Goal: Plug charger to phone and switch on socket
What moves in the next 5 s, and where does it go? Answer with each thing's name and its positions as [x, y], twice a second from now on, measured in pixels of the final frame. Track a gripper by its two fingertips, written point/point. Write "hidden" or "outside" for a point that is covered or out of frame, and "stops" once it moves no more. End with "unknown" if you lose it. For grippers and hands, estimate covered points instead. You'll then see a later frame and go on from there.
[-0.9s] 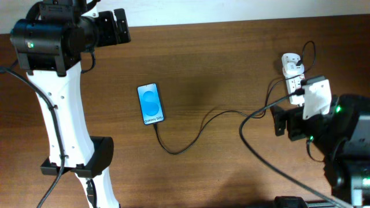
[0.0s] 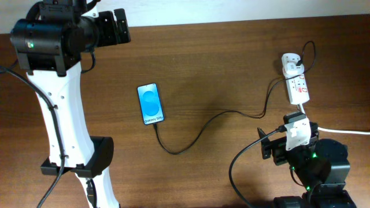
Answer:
robot's left gripper: [89, 32]/[125, 26] [89, 32]/[125, 26] [89, 32]/[125, 26] [89, 32]/[125, 26] [89, 32]/[125, 26] [89, 32]/[125, 26] [89, 32]/[125, 26] [89, 32]/[125, 26] [89, 33]/[126, 26] [87, 40]/[122, 35] [77, 57]/[114, 54]
robot's right gripper: [260, 129]/[292, 118] [259, 126]/[291, 116] [256, 128]/[287, 119] [256, 129]/[289, 119] [259, 124]/[293, 114] [250, 127]/[280, 116] [249, 129]/[278, 119] stops

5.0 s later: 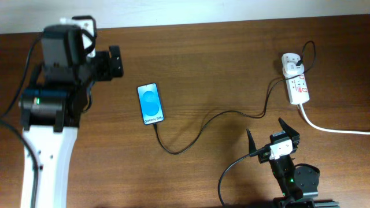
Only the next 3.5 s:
robot's left gripper: [77, 57]/[114, 54] [82, 76]/[119, 82] [89, 117]/[123, 122] [96, 130]/[127, 136] stops

